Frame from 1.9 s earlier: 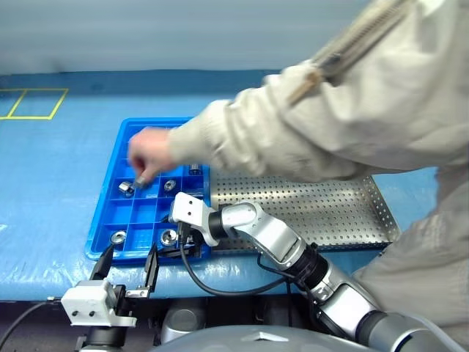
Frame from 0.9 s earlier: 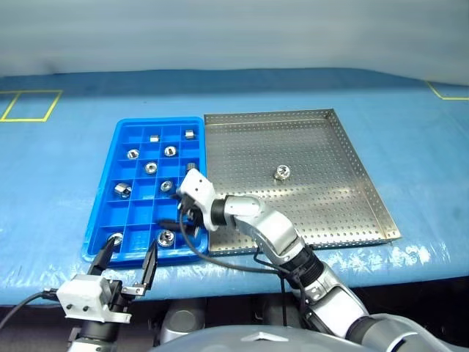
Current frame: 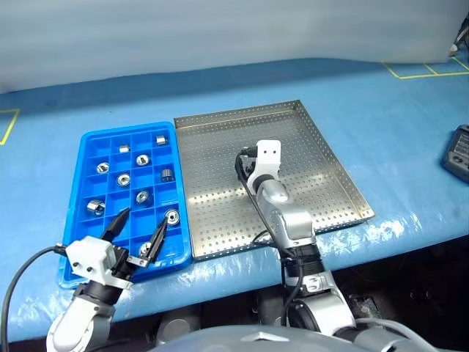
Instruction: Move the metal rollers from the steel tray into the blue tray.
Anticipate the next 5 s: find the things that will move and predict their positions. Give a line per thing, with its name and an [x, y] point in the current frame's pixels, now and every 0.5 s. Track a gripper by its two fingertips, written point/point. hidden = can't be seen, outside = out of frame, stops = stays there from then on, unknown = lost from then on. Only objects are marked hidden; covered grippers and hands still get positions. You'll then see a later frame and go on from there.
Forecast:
shiny metal roller: hidden hidden hidden hidden hidden hidden hidden [174, 166] [206, 131] [203, 125] [187, 132]
shiny metal roller: [144, 197] [144, 197] [144, 197] [155, 191] [177, 186] hidden hidden [166, 159] [197, 120] [193, 113] [174, 118]
left gripper: [130, 208]/[166, 216] [133, 209]/[169, 218] [129, 215]/[166, 223] [100, 232]/[144, 230] [88, 248]/[135, 242] [89, 246]/[136, 240] [91, 245]/[138, 239] [34, 200]/[86, 186] [100, 154]/[134, 139] [151, 151]/[185, 145] [174, 146]/[208, 148]
right gripper: [242, 164]/[270, 160] [248, 166]/[264, 164] [240, 164]/[255, 161] [184, 166]/[196, 158] [167, 173]/[180, 164] [140, 177]/[152, 167] [136, 190]/[148, 181] [153, 161]/[164, 154] [194, 107]/[200, 111] [190, 97]/[196, 105] [170, 103]/[177, 110]

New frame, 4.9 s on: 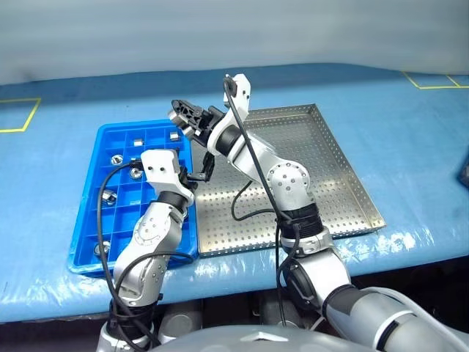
shiny metal roller: [189, 131] [179, 133] [175, 135] [171, 139] [165, 148] [152, 152] [115, 163] [102, 199] [106, 209] [109, 211] [110, 215]
shiny metal roller: [177, 118] [165, 119] [160, 119] [156, 122] [154, 133] [154, 135] [159, 134] [156, 166] [163, 184] [163, 179] [156, 170]
left gripper: [176, 149]/[210, 150] [166, 136]/[200, 140] [167, 136]/[186, 139] [163, 140]/[182, 144] [157, 147]/[175, 153] [144, 150]/[162, 157] [107, 163]/[134, 160] [94, 200]/[120, 192] [98, 211]/[122, 203] [102, 213]/[126, 205] [103, 216]/[127, 207]
right gripper: [172, 103]/[180, 110] [160, 102]/[167, 111] [155, 102]/[162, 111] [152, 106]/[158, 114] [148, 117]/[156, 125] [146, 118]/[154, 127] [150, 118]/[157, 126] [146, 157]/[156, 156] [153, 178]/[163, 173] [154, 173]/[164, 169] [148, 163]/[158, 159]

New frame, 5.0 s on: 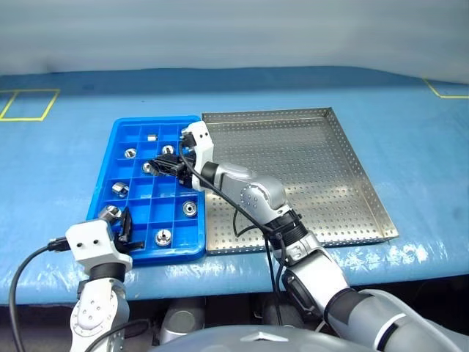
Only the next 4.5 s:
shiny metal roller: [110, 215] [99, 222] [99, 219] [104, 213] [116, 201] [136, 196] hidden hidden hidden hidden
shiny metal roller: [155, 169] [162, 178] [170, 176] hidden [189, 192] [174, 196] [169, 196] [165, 193] [162, 197] [155, 201]
left gripper: [103, 216]/[127, 208] [92, 224]/[116, 213] [92, 221]/[116, 208] [97, 216]/[121, 203] [109, 204]/[134, 195] [127, 197]/[149, 198] [121, 206]/[149, 207] [118, 202]/[148, 203] stops
right gripper: [147, 161]/[157, 158] [154, 172]/[164, 167] [162, 171]/[171, 166] [170, 173]/[181, 168] [169, 176]/[190, 162] [159, 168]/[183, 154] [161, 163]/[188, 149] [161, 163]/[188, 149] [165, 167]/[193, 153] [177, 172]/[205, 158]

